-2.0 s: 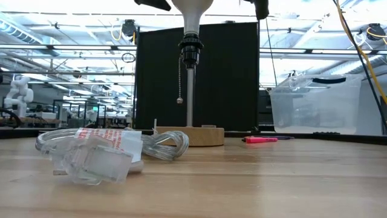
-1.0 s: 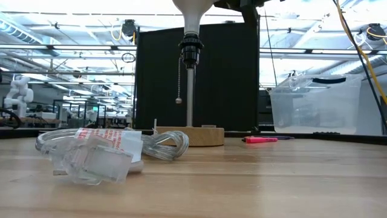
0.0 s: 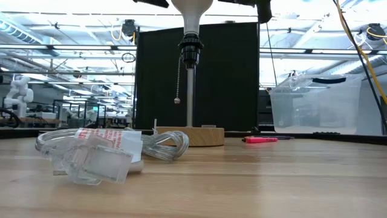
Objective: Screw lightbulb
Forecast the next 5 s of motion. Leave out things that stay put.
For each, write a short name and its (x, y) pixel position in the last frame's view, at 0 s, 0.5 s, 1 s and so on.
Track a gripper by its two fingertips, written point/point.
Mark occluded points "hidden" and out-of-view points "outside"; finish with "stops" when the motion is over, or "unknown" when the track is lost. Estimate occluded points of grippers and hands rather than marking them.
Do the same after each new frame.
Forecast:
robot's left gripper: (167, 2)/(167, 2) outside outside (168, 6)/(168, 6) outside outside (170, 10)/(170, 10) outside outside (171, 0)/(171, 0) (171, 9)/(171, 9)
robot's right gripper: outside (215, 4)/(215, 4) outside outside (216, 6)/(216, 6) (214, 0)/(214, 0) outside (217, 4)/(217, 4) outside outside outside

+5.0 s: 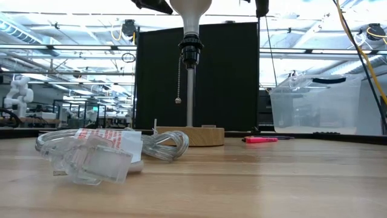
robot's left gripper: (171, 9)/(171, 9) outside outside (170, 8)/(170, 8) outside outside (171, 2)/(171, 2) (170, 7)/(170, 7) outside (172, 1)/(172, 1) (169, 10)/(169, 10)
robot's right gripper: outside (216, 6)/(216, 6) (213, 3)/(213, 3) outside (215, 10)/(215, 10) (213, 9)/(213, 9) (213, 2)/(213, 2) (214, 3)/(214, 3) (214, 8)/(214, 8) outside outside

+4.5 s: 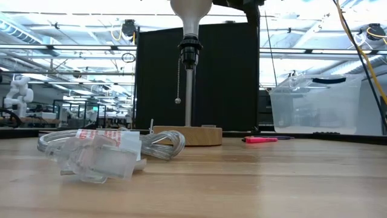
robot's left gripper: (172, 1)/(172, 1) (169, 10)/(169, 10) outside (170, 1)/(170, 1) (165, 16)/(165, 16) outside outside (169, 22)/(169, 22) outside outside (171, 10)/(171, 10)
robot's right gripper: outside outside (215, 9)/(215, 9) outside outside (213, 10)/(213, 10) (211, 1)/(211, 1) outside (214, 9)/(214, 9) (211, 0)/(211, 0) outside

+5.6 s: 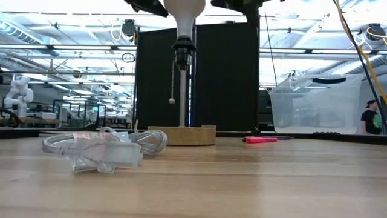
clear power cord with plug: (105, 149) (105, 149) (105, 149) (105, 149) (105, 149) (105, 149) (103, 148) (93, 145) (87, 144) (81, 144) (75, 143)
robot's left gripper: (166, 12)/(166, 12) outside outside (158, 5)/(158, 5) outside outside outside (165, 12)/(165, 12) (162, 12)/(162, 12) outside (164, 2)/(164, 2)
robot's right gripper: (212, 2)/(212, 2) (210, 5)/(210, 5) (208, 5)/(208, 5) (203, 14)/(203, 14) (202, 13)/(202, 13) (201, 11)/(201, 11) (202, 11)/(202, 11) (202, 6)/(202, 6) outside (205, 5)/(205, 5) (205, 2)/(205, 2)

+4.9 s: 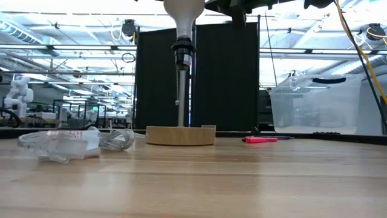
clear power cord with plug: (76, 144) (70, 139) (68, 139) (68, 139) (70, 138) stops
robot's left gripper: (164, 1)/(164, 1) (164, 9)/(164, 9) (162, 4)/(162, 4) outside (162, 2)/(162, 2) (164, 12)/(164, 12) outside outside (125, 9)/(125, 9) (122, 40)/(122, 40) (106, 44)/(106, 44)
robot's right gripper: (205, 3)/(205, 3) outside (205, 13)/(205, 13) (207, 11)/(207, 11) (205, 3)/(205, 3) outside (213, 34)/(213, 34) (228, 14)/(228, 14) (290, 5)/(290, 5) (306, 27)/(306, 27) (310, 38)/(310, 38)

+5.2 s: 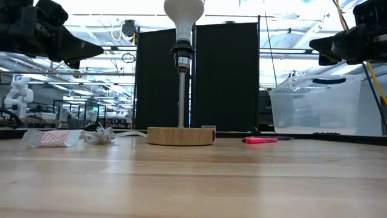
robot's left gripper: (103, 48)/(103, 48) (101, 54)/(101, 54) (102, 55)/(102, 55) (107, 20)/(107, 20) (143, 26)/(143, 25) (158, 39)/(160, 33) (174, 43)/(177, 35) (176, 45)/(179, 37) (175, 55)/(178, 48) stops
robot's right gripper: (310, 43)/(310, 43) (309, 50)/(309, 50) (306, 49)/(306, 49) (298, 16)/(298, 16) (256, 2)/(256, 3) (218, 1)/(220, 6) (198, 14)/(204, 24) (175, 22)/(184, 32) (175, 17)/(184, 27) (175, 14)/(184, 24) (170, 14)/(179, 23)

